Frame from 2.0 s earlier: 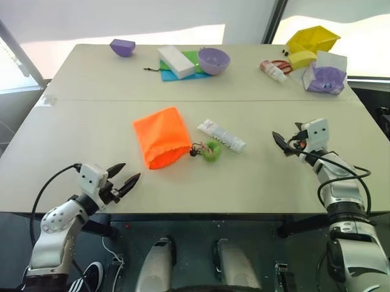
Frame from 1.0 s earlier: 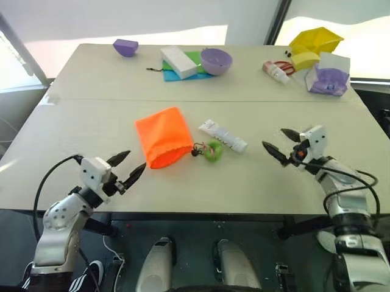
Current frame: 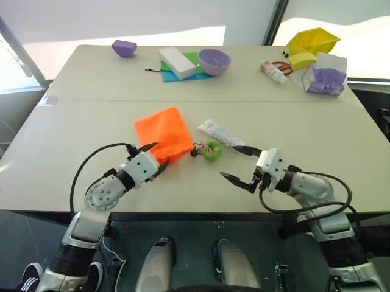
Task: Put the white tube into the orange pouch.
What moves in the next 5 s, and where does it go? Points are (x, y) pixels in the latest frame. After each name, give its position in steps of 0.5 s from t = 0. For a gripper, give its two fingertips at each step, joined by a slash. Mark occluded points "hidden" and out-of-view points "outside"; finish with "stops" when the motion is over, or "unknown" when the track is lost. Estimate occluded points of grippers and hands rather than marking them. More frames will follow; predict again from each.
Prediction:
white tube: (222, 136) (222, 136) (221, 136) (221, 136) (221, 135) (218, 139) (197, 159) (189, 162) (177, 151) (169, 148) (167, 143)
left gripper: (158, 143)/(170, 158) (161, 144)/(168, 156) (165, 148)/(169, 154) (168, 150)/(169, 153) (168, 150)/(169, 153) (168, 151)/(170, 154) (168, 151)/(169, 154) (171, 147)/(172, 150) (171, 150)/(172, 153) stops
right gripper: (219, 172)/(232, 147) (217, 172)/(229, 146) (225, 157)/(239, 136) (229, 148)/(244, 131) (229, 147)/(240, 138) (230, 155)/(241, 142) (208, 172)/(217, 160) (199, 174)/(210, 162) (185, 161)/(194, 148) (177, 160)/(187, 148) (177, 155)/(187, 148)

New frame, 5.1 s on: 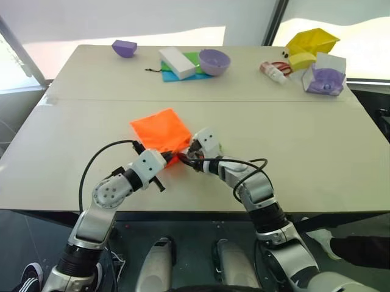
green fuzzy ring: (213, 149) (209, 149) (208, 148) (208, 147) (211, 148) (218, 151) (227, 156) (228, 156) (229, 156) (227, 154) (224, 153)
left gripper: (173, 151)/(175, 154) (174, 151)/(176, 154) (174, 151)/(176, 154) (165, 157)/(167, 160) (160, 160)/(162, 163) (160, 160)/(162, 163) (161, 160)/(163, 163) (167, 145)/(173, 154) (174, 130)/(183, 145) (193, 141)/(198, 155) (207, 147)/(209, 159)
right gripper: (177, 155)/(186, 148) (170, 156)/(178, 146) (165, 157)/(173, 149) (183, 156)/(194, 139) (200, 152)/(210, 134) (210, 152)/(216, 143) (222, 155)/(225, 152) (223, 155)/(226, 151) (224, 154)/(227, 151) (221, 153)/(225, 150) (219, 151)/(222, 148)

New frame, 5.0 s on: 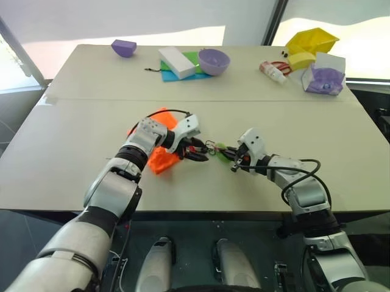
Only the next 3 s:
green fuzzy ring: (224, 153) (223, 152) (222, 152) (236, 142) (253, 129) (244, 136) (235, 142)
left gripper: (207, 147)/(209, 159) (207, 147)/(209, 155) (208, 149)/(208, 152) (199, 151)/(199, 156) (187, 154)/(188, 160) (183, 129)/(191, 141) (139, 123)/(157, 136)
right gripper: (219, 151)/(222, 148) (218, 151)/(221, 148) (218, 150)/(221, 148) (233, 140)/(236, 138) (252, 128)/(255, 125) (237, 140)/(247, 130) (232, 162)/(245, 144)

